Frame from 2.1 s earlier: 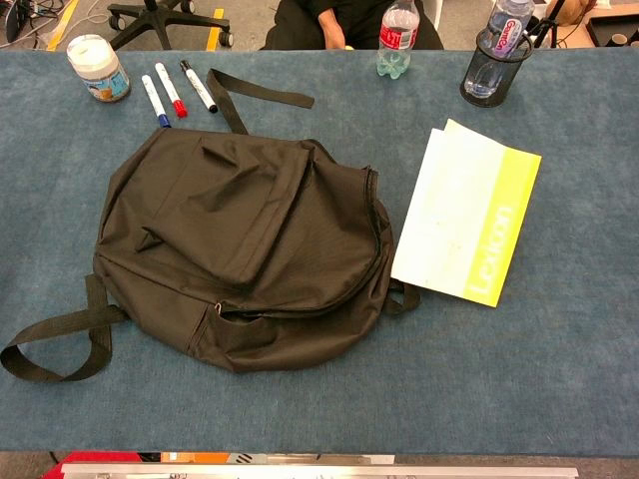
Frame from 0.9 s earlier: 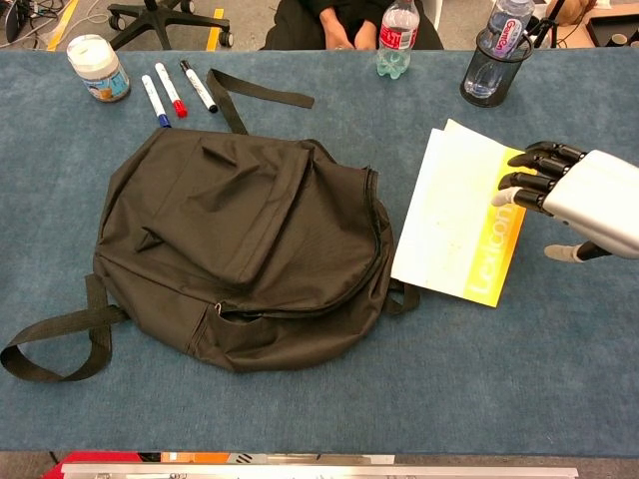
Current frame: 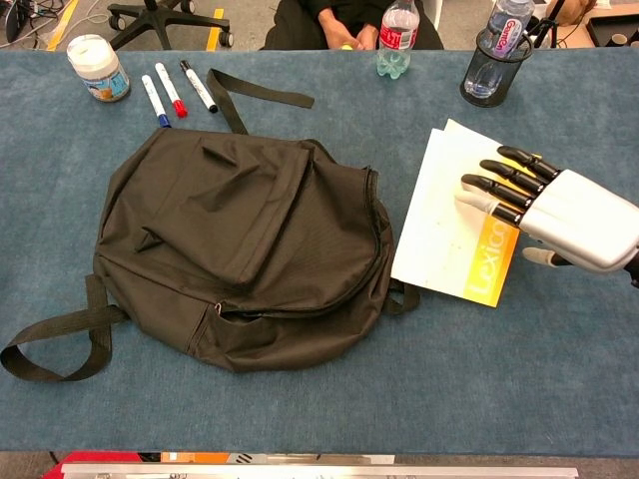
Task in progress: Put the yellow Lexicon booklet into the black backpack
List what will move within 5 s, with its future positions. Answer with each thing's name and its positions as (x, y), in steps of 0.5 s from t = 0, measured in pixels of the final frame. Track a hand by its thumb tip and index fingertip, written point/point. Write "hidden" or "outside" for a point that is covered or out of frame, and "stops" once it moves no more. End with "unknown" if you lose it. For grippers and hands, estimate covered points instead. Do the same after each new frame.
yellow and white Lexicon booklet: (466, 214) (458, 214) (443, 207) (436, 191) (452, 136) (508, 45) (555, 3) (578, 2) (587, 3) hidden hidden
left robot hand: outside outside outside outside outside (44, 256)/(112, 167) (119, 289)/(202, 213) (197, 312)/(284, 236) (245, 326)/(331, 255) (280, 330)/(362, 260) (305, 328)/(378, 255)
right robot hand: (523, 252)/(456, 198) (496, 247)/(433, 204) (476, 232)/(428, 202) (467, 204)/(450, 190) (476, 145)/(474, 132) (543, 62)/(545, 41) (605, 9)/(610, 0) (604, 16)/(609, 0) (614, 21)/(620, 0) outside outside

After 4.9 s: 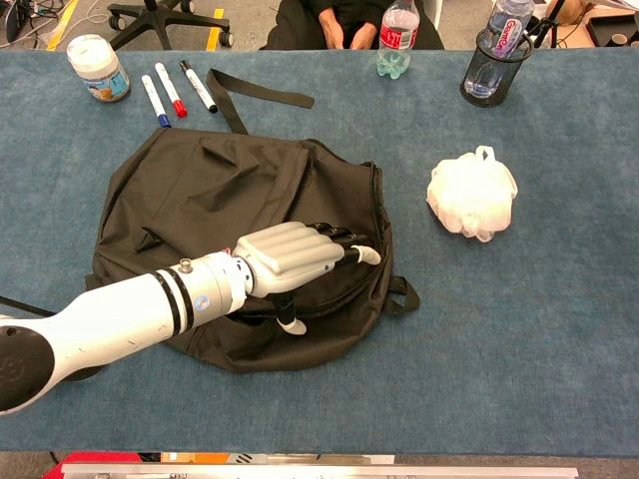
yellow and white Lexicon booklet: hidden hidden hidden (531, 42) (462, 105) (374, 176) (321, 205) (300, 203) (277, 196) (261, 188) (255, 187)
black backpack: (245, 247) (245, 247) (245, 246) (248, 229) (248, 213) (246, 204) (245, 201) stops
left robot hand: (304, 330)/(378, 260) (310, 316)/(374, 232) (323, 264)/(342, 221) (287, 175)/(289, 129) (255, 126)/(247, 77) (237, 112)/(225, 61) (227, 107)/(214, 54) (223, 105)/(208, 51) (223, 104)/(208, 51) (221, 102)/(204, 48) (220, 102)/(202, 48)
right robot hand: outside outside outside (586, 95)/(579, 66) (516, 147)/(505, 122) (429, 204)/(414, 186) (373, 225)/(358, 213) (348, 217)/(334, 207) (323, 212)/(311, 202) (302, 208)/(294, 197) (295, 209)/(286, 197)

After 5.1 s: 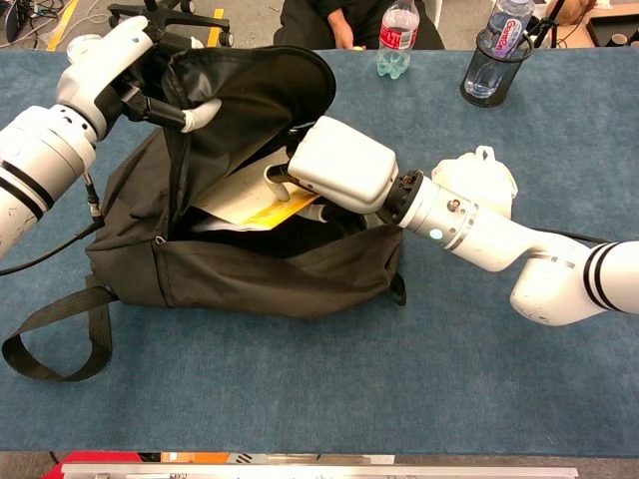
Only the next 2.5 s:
yellow and white Lexicon booklet: (255, 187) (270, 203) (277, 210) (290, 224) (299, 237) hidden
black backpack: (244, 197) (243, 195) (243, 201) (244, 213) (244, 237) (245, 242)
left robot hand: (220, 102)/(202, 48) (217, 102)/(199, 46) (217, 113)/(201, 58) (220, 133)/(209, 78) (238, 233)/(249, 191) (241, 223)/(279, 137)
right robot hand: (294, 210)/(285, 198) (305, 215)/(258, 169) (332, 213)/(287, 165) (372, 210)/(335, 166) (533, 136)/(523, 90) (587, 117)/(584, 66)

